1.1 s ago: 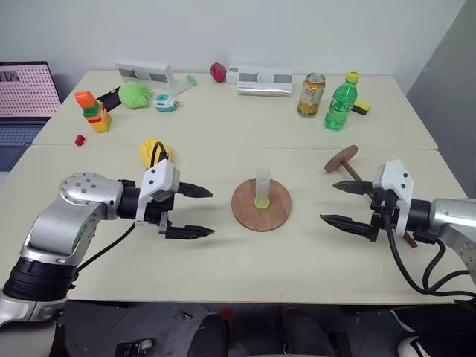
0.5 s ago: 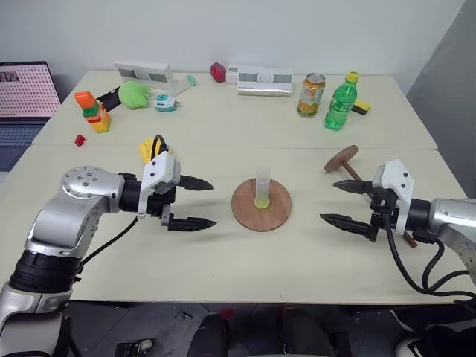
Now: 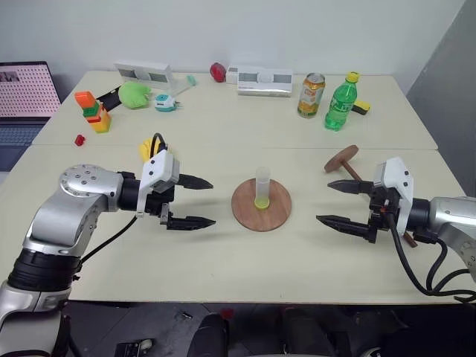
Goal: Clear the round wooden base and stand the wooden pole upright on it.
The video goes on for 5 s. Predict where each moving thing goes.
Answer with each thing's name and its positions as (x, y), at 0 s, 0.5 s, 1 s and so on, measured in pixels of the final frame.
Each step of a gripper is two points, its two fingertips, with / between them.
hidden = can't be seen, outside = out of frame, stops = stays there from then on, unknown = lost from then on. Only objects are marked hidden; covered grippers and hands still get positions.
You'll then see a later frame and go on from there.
clear tube with yellow cap: (263, 188) (263, 188) (263, 188) (262, 187) (244, 172) (191, 131) (189, 139) (187, 139) (187, 139) (186, 139) (182, 139)
left gripper: (213, 187)/(216, 222) (225, 186)/(227, 221) (250, 183)/(254, 213) (273, 178)/(279, 199) (250, 168)/(256, 177) (186, 128)/(201, 131) (182, 138)/(203, 145) (172, 138)/(200, 152) (165, 139)/(190, 160) (216, 184)/(219, 218) (239, 177)/(237, 212)
right gripper: (326, 184)/(315, 216) (327, 183)/(316, 216) (324, 180)/(312, 214) (321, 176)/(307, 210) (317, 176)/(303, 209) (311, 174)/(297, 206) (311, 172)/(296, 205) (311, 172)/(296, 205) (316, 173)/(300, 205) (347, 175)/(333, 201) (363, 181)/(352, 198)

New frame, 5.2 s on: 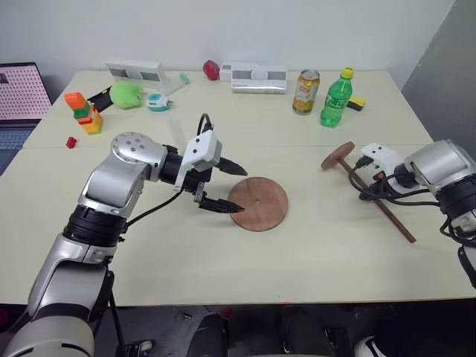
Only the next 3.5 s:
wooden pole with round top: (363, 185) (327, 129) (281, 116) (263, 123) (254, 129) (260, 135) stops
left gripper: (248, 175)/(245, 210) (229, 184)/(230, 217) (223, 190)/(225, 223) stops
right gripper: (369, 183)/(360, 197) (322, 146)/(317, 153) (271, 139)/(265, 144) (254, 146)/(248, 151) (247, 152)/(241, 158) (251, 157)/(245, 162) (257, 170)/(248, 180) (281, 174)/(264, 194)

